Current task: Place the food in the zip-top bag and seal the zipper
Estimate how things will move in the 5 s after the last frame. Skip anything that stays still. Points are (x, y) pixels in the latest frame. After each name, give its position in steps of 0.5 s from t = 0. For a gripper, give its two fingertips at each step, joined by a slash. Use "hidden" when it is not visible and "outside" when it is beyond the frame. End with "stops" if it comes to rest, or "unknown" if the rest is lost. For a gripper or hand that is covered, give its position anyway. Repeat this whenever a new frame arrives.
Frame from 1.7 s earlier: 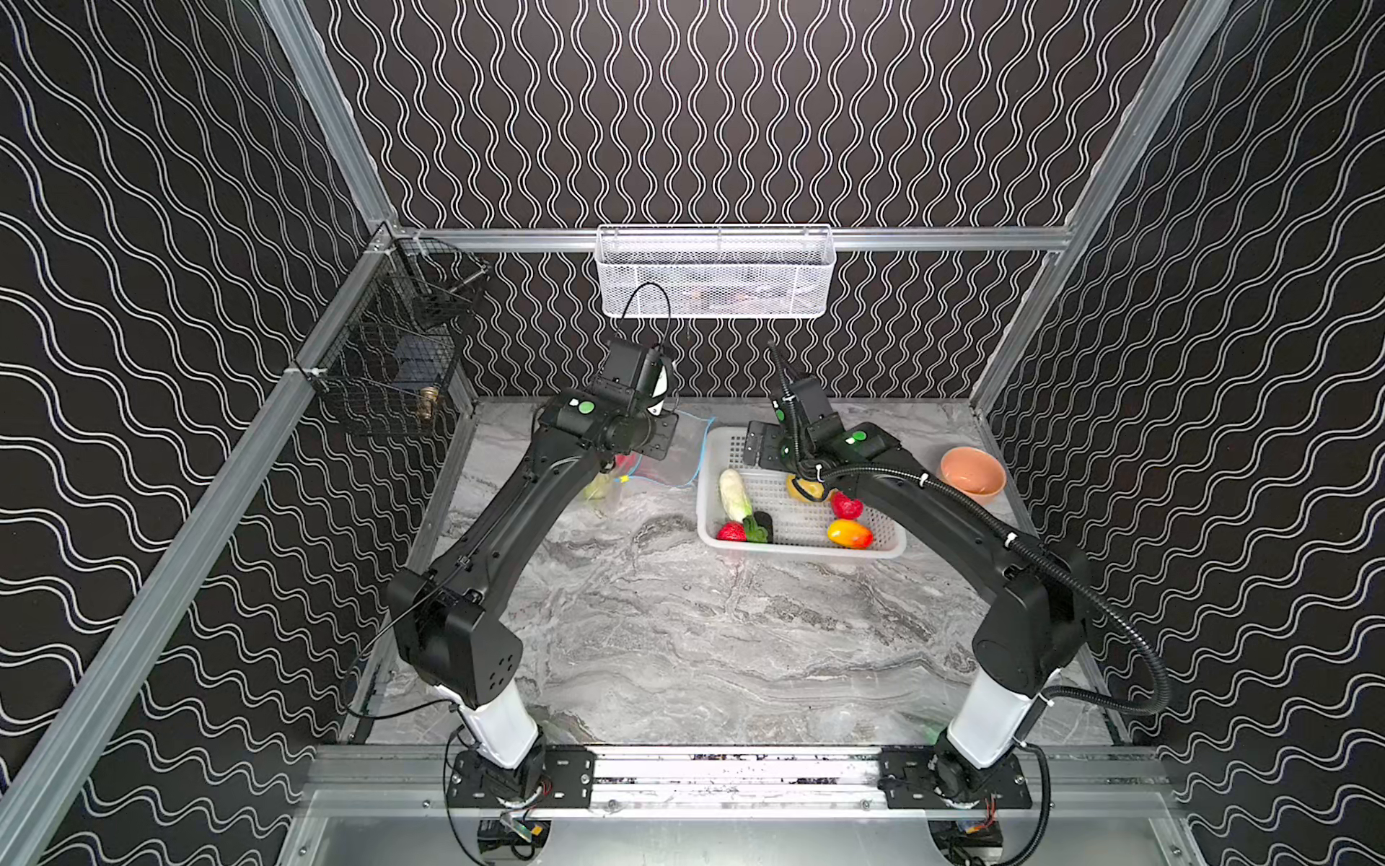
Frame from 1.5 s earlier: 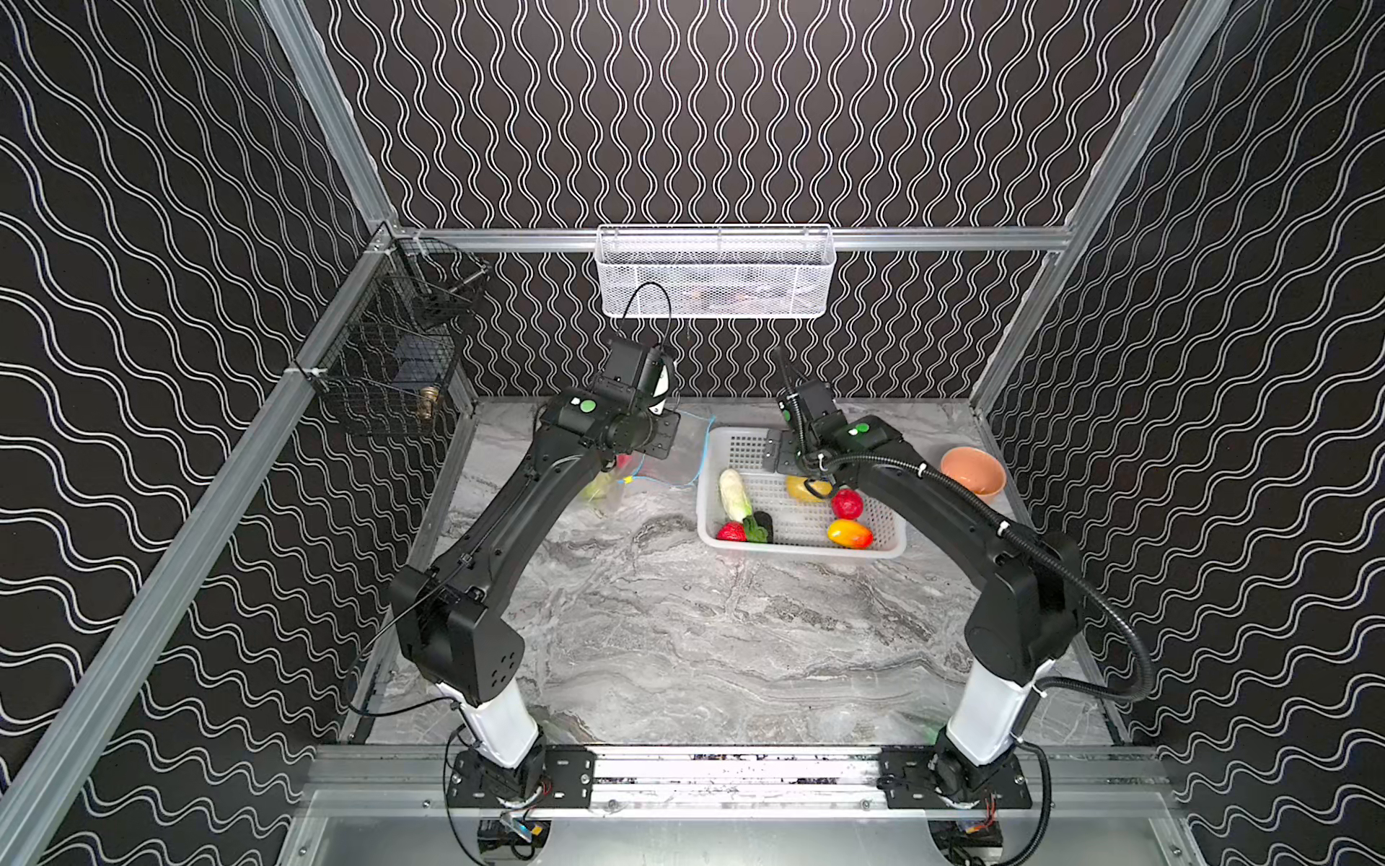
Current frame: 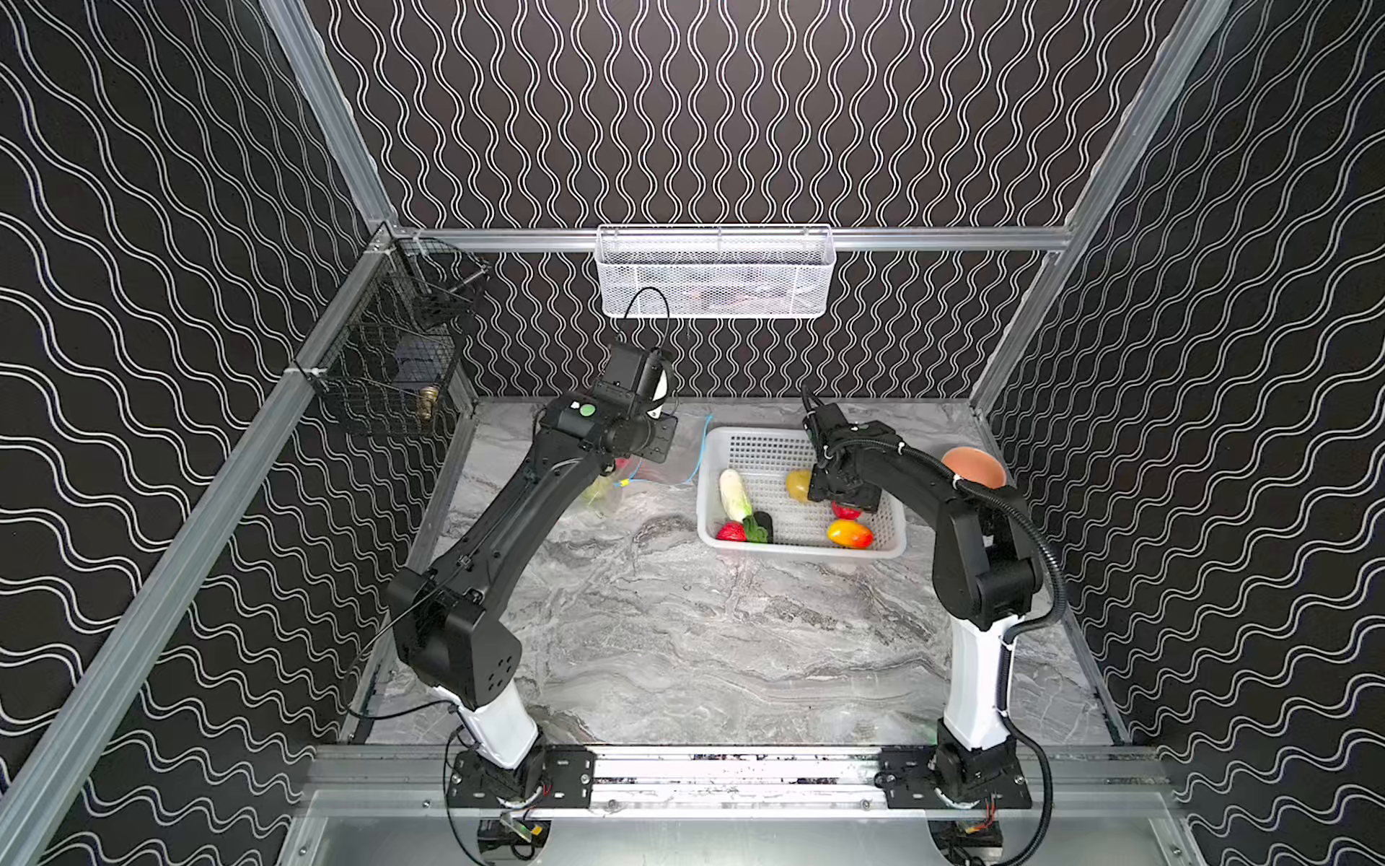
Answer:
red apple: (846, 504) (846, 504) (846, 504) (845, 504) (842, 502) (840, 498) (823, 477) (803, 453) (768, 444) (737, 418) (708, 415)
robot's right gripper: (826, 496)/(866, 504) (826, 498)/(863, 505) (831, 499)/(861, 504) (831, 499)/(860, 504) (832, 499)/(861, 504) (829, 491)/(857, 498) (821, 468)/(850, 476) (797, 449)/(823, 457) (758, 439)/(782, 444) (725, 408)/(747, 410) (693, 410)/(712, 412)

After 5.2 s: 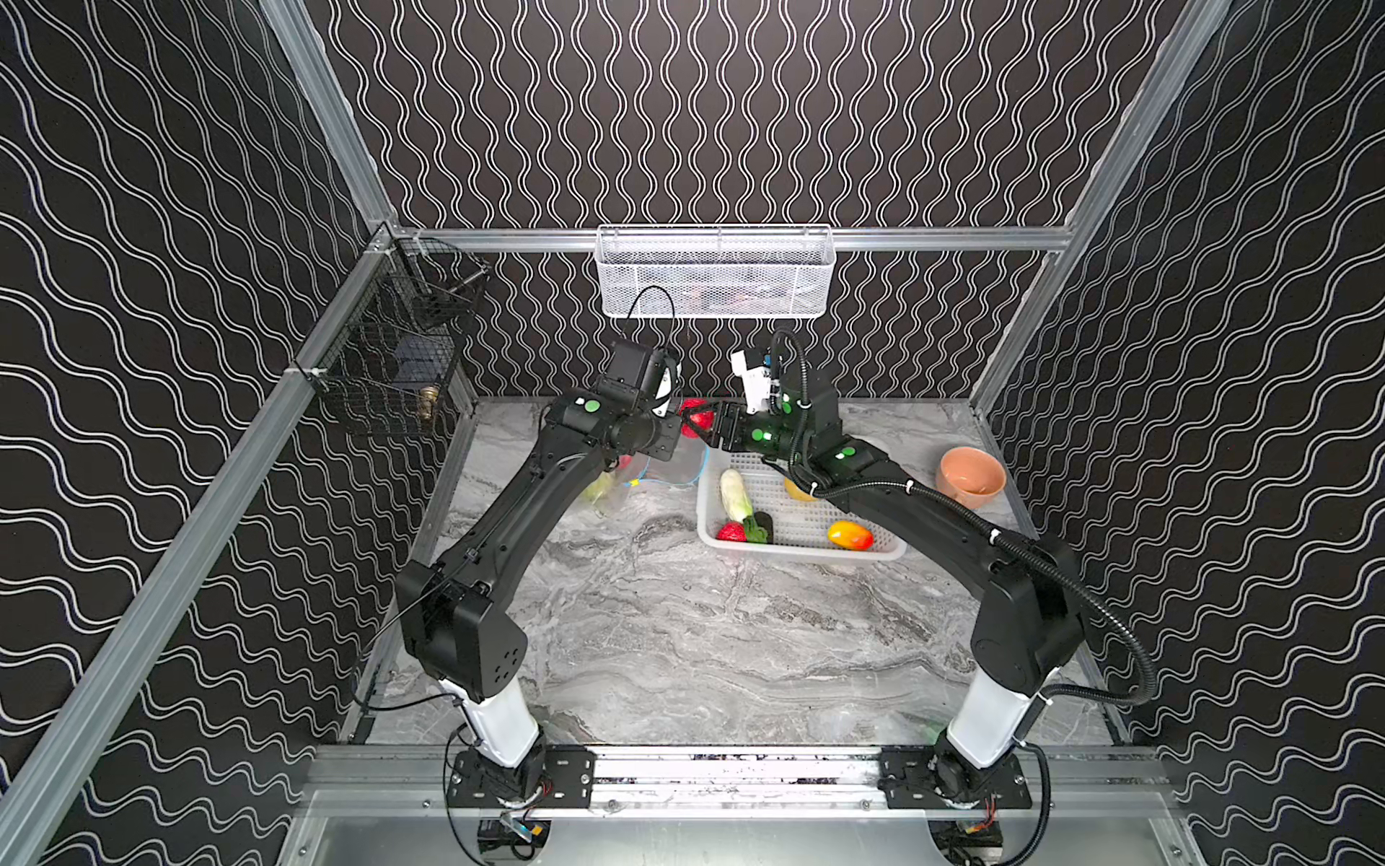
red apple: (697, 418) (694, 433) (691, 438) (693, 433) (686, 444) (686, 458) (698, 459) (696, 459) (675, 463) (654, 465) (641, 465)
robot's right gripper: (683, 415)/(701, 417) (675, 431)/(694, 435) (665, 431)/(696, 440) (671, 431)/(710, 440) (675, 440)/(714, 448) (667, 455)/(700, 459) (694, 460)/(727, 465) (687, 455)/(710, 460) (694, 460)/(716, 467) (709, 451)/(733, 456) (722, 447)/(756, 454)

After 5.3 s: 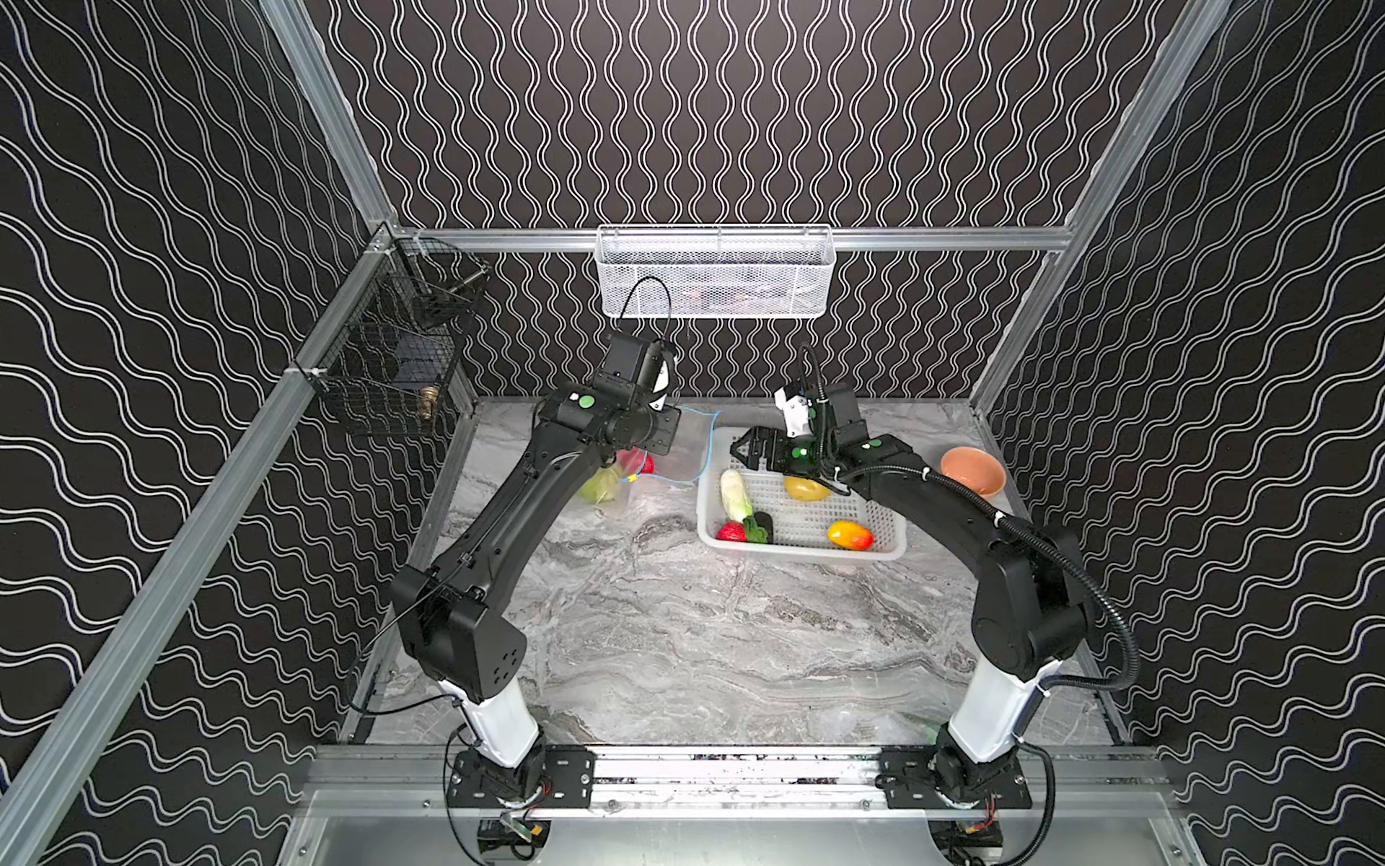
white radish with green leaves: (740, 504) (740, 504) (740, 504) (741, 505) (743, 506) (747, 503) (757, 509) (762, 500) (764, 480) (754, 443) (747, 407)
robot's right gripper: (732, 449)/(771, 457) (739, 459)/(778, 466) (736, 467)/(766, 473) (724, 472)/(751, 476) (722, 484)/(747, 488) (720, 480)/(739, 483) (729, 483)/(743, 485) (742, 472)/(755, 476) (750, 434)/(761, 440) (745, 396)/(754, 401) (752, 358)/(762, 361)

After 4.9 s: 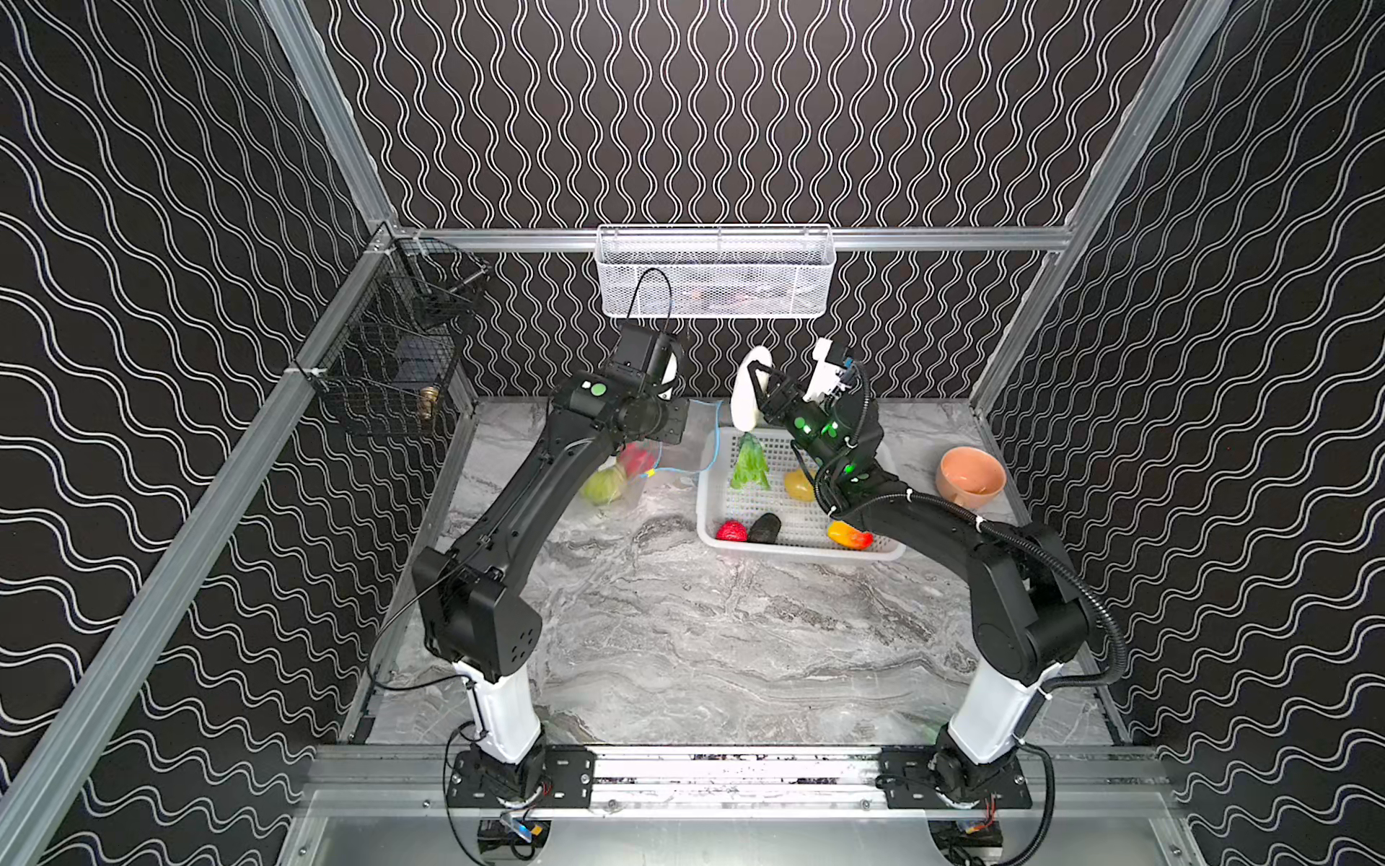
white radish with green leaves: (749, 414) (740, 383) (716, 383) (705, 389) (696, 406) (686, 421) (677, 431) (673, 455) (675, 464) stops
robot's right gripper: (751, 365)/(760, 369) (745, 335)/(755, 336) (724, 337)/(735, 338) (711, 346)/(723, 346) (702, 371)/(714, 371) (690, 389)/(702, 388) (676, 400)/(690, 398) (670, 395)/(698, 391) (685, 375)/(720, 373) (709, 354)/(744, 360) (722, 370)/(763, 380)

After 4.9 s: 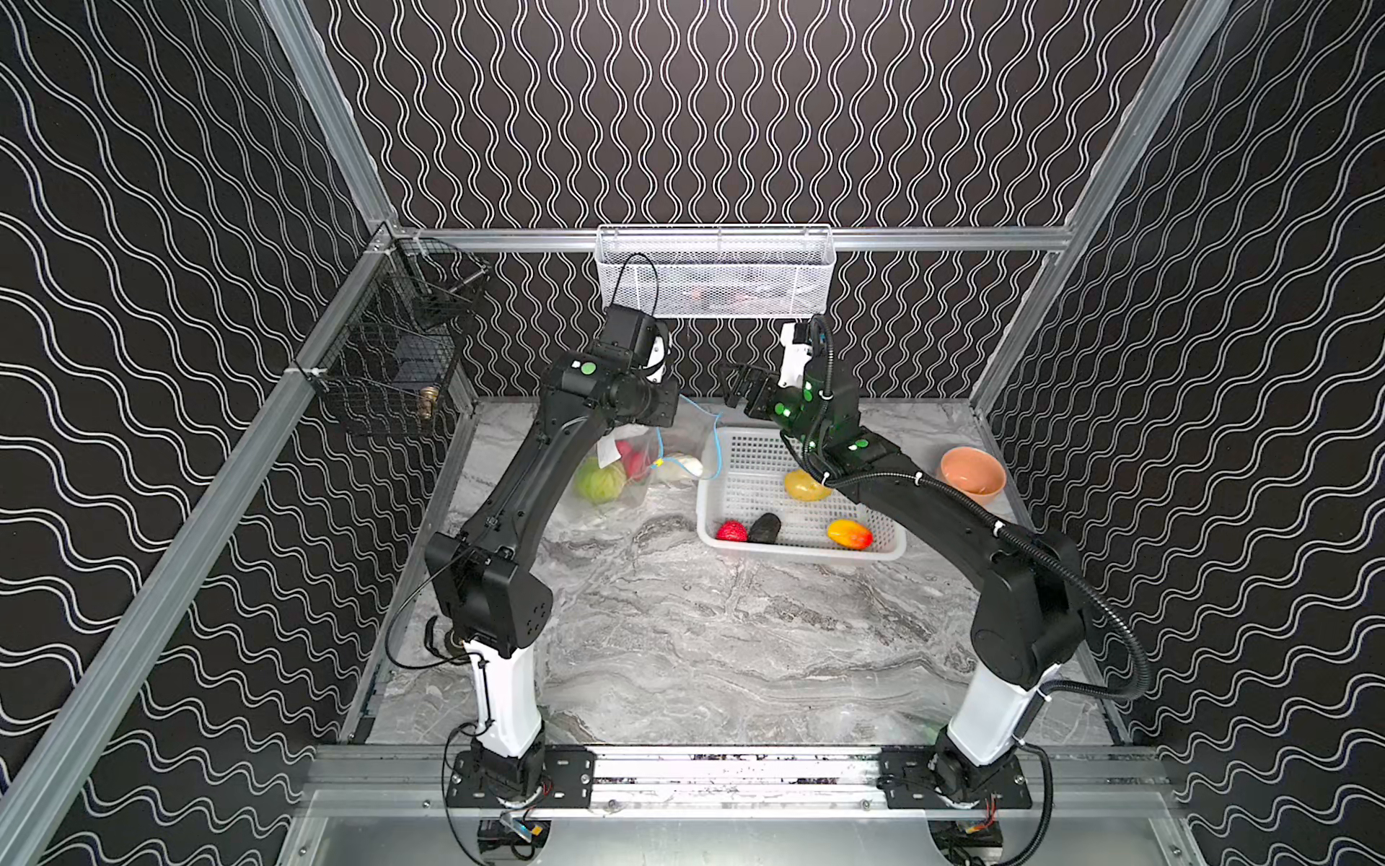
robot's right gripper: (719, 366)/(759, 376) (741, 381)/(785, 390) (752, 405)/(800, 410) (781, 419)/(830, 434) (799, 432)/(843, 458) (808, 440)/(848, 471) (813, 464)/(844, 502) (805, 463)/(833, 503) (798, 469)/(824, 506) (792, 476)/(815, 503) (789, 483)/(815, 503)

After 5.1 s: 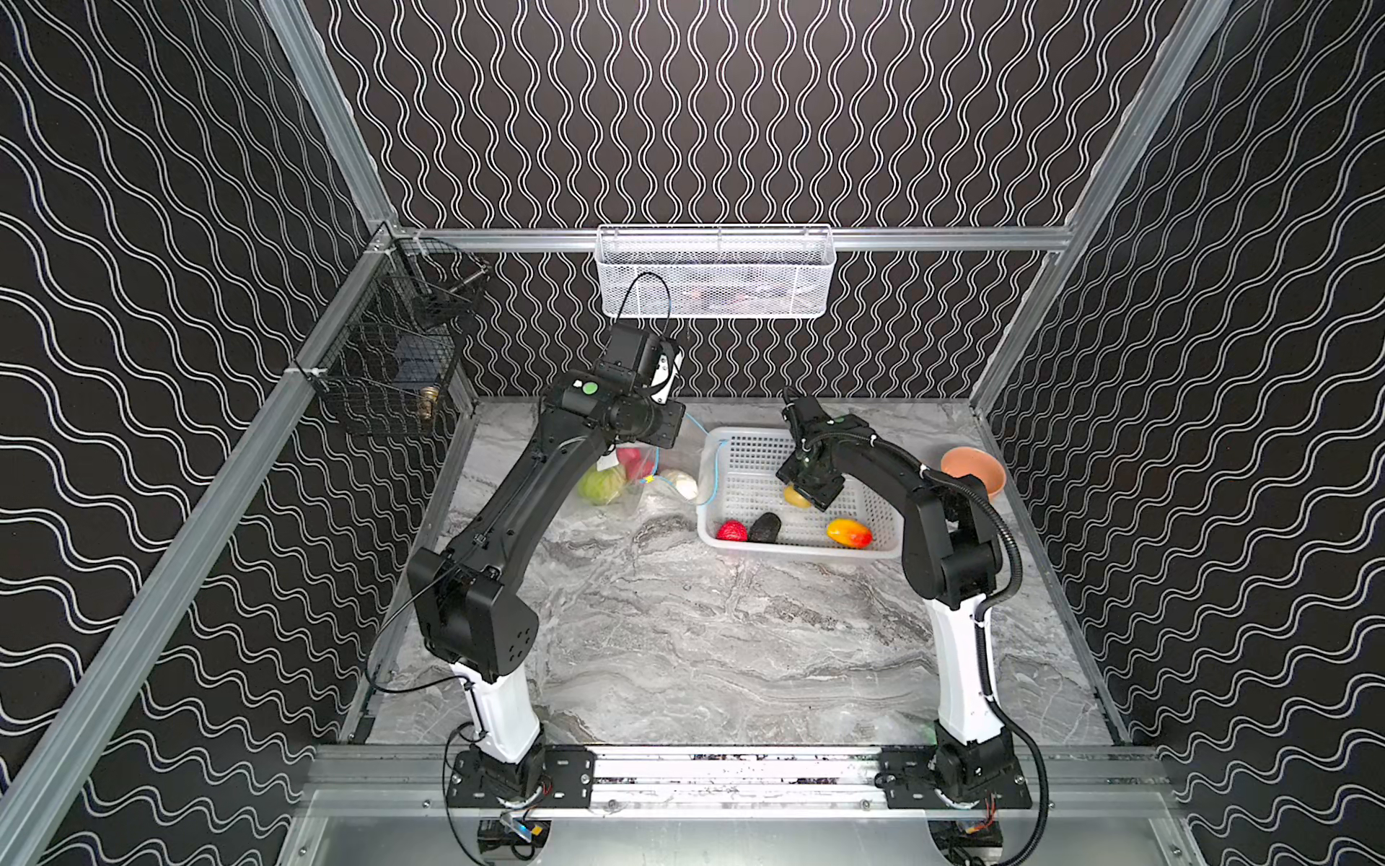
yellow potato: (803, 489) (801, 485) (799, 473) (799, 462) (796, 446) (778, 428) (748, 425) (714, 432) (694, 445) (689, 449) (682, 446)
robot's right gripper: (791, 483)/(817, 503) (785, 475)/(811, 496) (783, 460)/(808, 481) (785, 448)/(809, 467) (784, 430)/(807, 448) (756, 421)/(779, 433) (727, 424)/(751, 429) (690, 435)/(717, 434) (669, 450)/(700, 446) (664, 454)/(695, 449) (654, 453)/(685, 446)

